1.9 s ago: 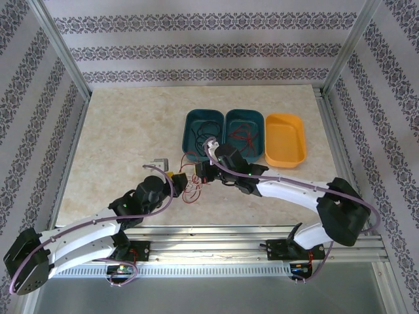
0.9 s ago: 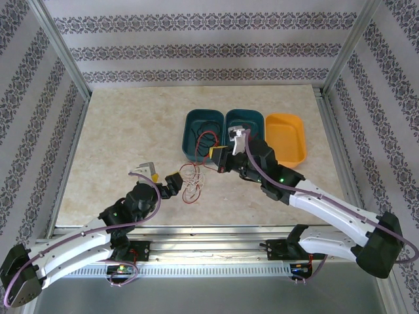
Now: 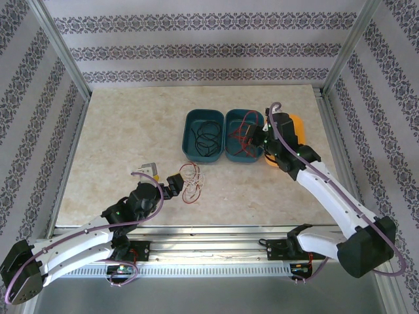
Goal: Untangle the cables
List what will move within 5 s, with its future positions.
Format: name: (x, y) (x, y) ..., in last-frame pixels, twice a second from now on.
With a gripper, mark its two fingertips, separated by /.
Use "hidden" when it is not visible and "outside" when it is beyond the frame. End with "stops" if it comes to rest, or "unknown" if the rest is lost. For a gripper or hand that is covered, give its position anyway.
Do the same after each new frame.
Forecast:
red cable: (191, 183) (191, 183) (191, 183) (191, 183) (191, 183) (191, 183) (191, 183) (189, 184) (184, 186) (179, 188) (175, 189)
white cable: (194, 181) (194, 181) (194, 181) (194, 181) (194, 181) (194, 181) (194, 181) (192, 182) (184, 184) (177, 186) (173, 188)
white cable: (192, 184) (192, 184) (192, 184) (192, 184) (192, 184) (192, 184) (192, 184) (190, 184) (183, 186) (176, 188) (172, 190)
robot's left gripper: (159, 176)/(179, 174) (159, 176)/(179, 174) (159, 176)/(179, 174) (158, 177)/(178, 174) (158, 177)/(178, 175) (158, 179)/(178, 176) (162, 179)/(183, 177) (186, 177)/(202, 178) (193, 183)/(199, 183) (176, 184)/(176, 184) (169, 182)/(169, 182)
robot's right gripper: (250, 130)/(250, 130) (249, 131)/(249, 131) (246, 124)/(246, 124) (244, 132)/(244, 132) (247, 134)/(250, 136) (250, 132)/(256, 135) (243, 139)/(254, 141) (245, 142)/(267, 146) (245, 142)/(268, 147) (230, 153)/(252, 153) (209, 180)/(222, 176)

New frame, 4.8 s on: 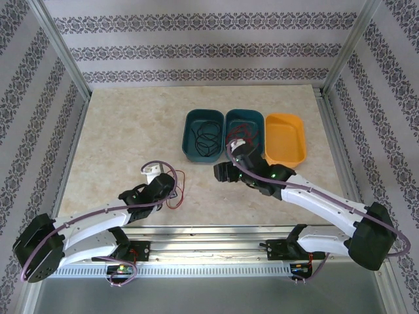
red cable: (175, 189) (175, 189) (175, 189) (176, 188) (179, 187) (182, 185) (191, 175) (200, 161) (222, 142) (241, 129) (250, 122)
white cable: (173, 188) (173, 188) (173, 188) (173, 187) (173, 186) (175, 184) (179, 182) stops
robot's right gripper: (217, 168)/(234, 164) (197, 189)/(207, 185) (182, 195)/(189, 192) (180, 195)/(184, 193) (184, 190)/(184, 190) (190, 183)/(190, 183) (200, 166)/(200, 166) (219, 154)/(219, 154) (236, 140)/(236, 140) (256, 115)/(256, 115) (263, 106)/(263, 106)

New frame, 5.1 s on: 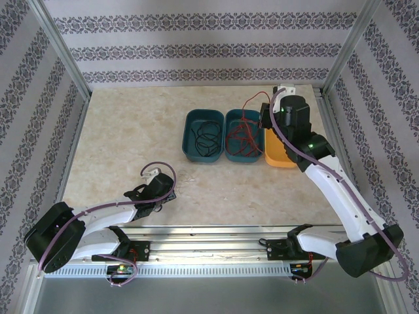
red cable: (251, 121) (249, 125) (247, 128) (245, 130) (244, 133) (243, 136) (243, 137) stops
robot's right gripper: (265, 105)/(265, 105) (262, 110)/(262, 110) (251, 116)/(251, 116) (247, 122)/(247, 122) (249, 122)/(249, 122) (254, 127)/(255, 127) (253, 131)/(258, 132) (256, 130)/(266, 131) (252, 137)/(260, 137) (249, 141)/(255, 141) (245, 141)/(252, 141)

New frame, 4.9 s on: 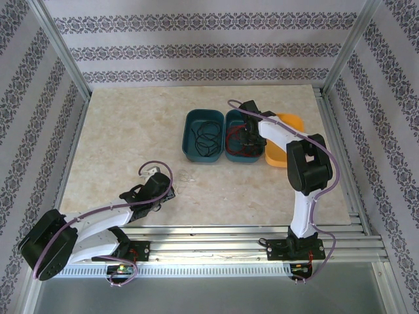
white cable: (181, 181) (183, 181) (184, 183) (184, 184) (183, 185) (183, 186) (185, 186) (188, 186) (189, 186) (196, 189) (197, 185)
white cable: (175, 185) (179, 186) (181, 187) (181, 188) (181, 188) (181, 189) (183, 189) (185, 189) (187, 188) (193, 190) (193, 190)
robot's left gripper: (169, 187)/(170, 187) (173, 185)/(174, 185) (171, 189)/(174, 188) (160, 192)/(166, 189) (155, 194)/(161, 190) (156, 196)/(162, 192) (162, 190)/(171, 185) (169, 181)/(176, 176) (170, 184)/(177, 181) (178, 186)/(184, 184) (178, 186)/(184, 184)
robot's right gripper: (246, 142)/(252, 142) (235, 135)/(244, 134) (206, 163)/(214, 161) (178, 172)/(185, 169) (173, 180)/(179, 176) (177, 180)/(177, 180) (181, 172)/(181, 172) (185, 172)/(185, 172) (185, 171)/(185, 171) (185, 168)/(185, 168) (186, 158)/(186, 158)

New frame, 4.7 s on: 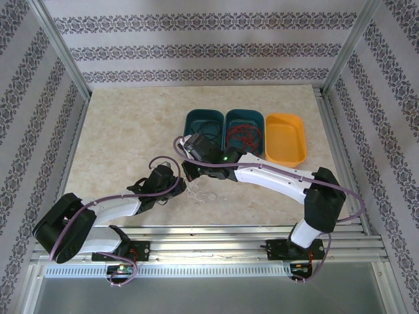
white cable: (198, 190) (197, 182) (196, 175) (205, 171) (233, 169) (246, 168) (234, 171) (219, 177) (217, 174) (215, 171) (219, 163)
white cable: (194, 191) (192, 189) (190, 187) (183, 188) (176, 187) (175, 186) (182, 189) (190, 192) (192, 191) stops
robot's left gripper: (179, 185)/(183, 183) (180, 185)/(187, 181) (179, 183)/(179, 183) (166, 181)/(166, 181) (158, 186)/(158, 186) (156, 185)/(157, 184) (168, 179)/(176, 176) (174, 175)/(189, 174) (196, 177)/(211, 181) (206, 175)/(216, 177) (197, 183)/(203, 184)
robot's right gripper: (186, 166)/(186, 166) (186, 155)/(186, 155) (193, 153)/(193, 153) (234, 143)/(234, 143) (252, 143)/(252, 143) (260, 145)/(260, 145) (239, 143)/(239, 143) (231, 140)/(231, 140) (227, 141)/(227, 141) (226, 140)/(226, 140) (240, 128)/(240, 128)

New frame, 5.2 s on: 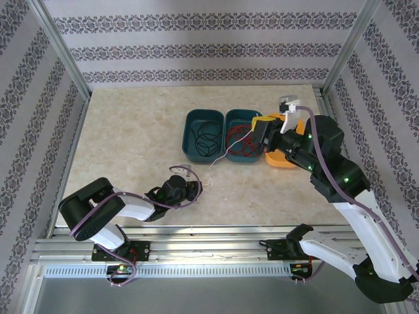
white cable: (221, 160) (227, 150) (236, 144) (263, 133) (303, 111) (319, 101) hidden (278, 124) (280, 128) (283, 133) (286, 137)
white cable: (195, 190) (194, 190) (188, 188) (181, 186) (177, 185) stops
robot's left gripper: (197, 183)/(201, 183) (197, 182)/(198, 182) (192, 185)/(192, 185) (183, 180)/(183, 180) (171, 183)/(171, 183) stops
robot's right gripper: (253, 120)/(253, 120) (269, 109)/(269, 109) (307, 102)/(307, 102) (336, 99)/(336, 99) (353, 95)/(353, 95) (323, 84)/(323, 84) (321, 77)/(321, 77) (316, 86)/(316, 86) (310, 95)/(310, 95) (300, 112)/(300, 112) (294, 132)/(294, 132)

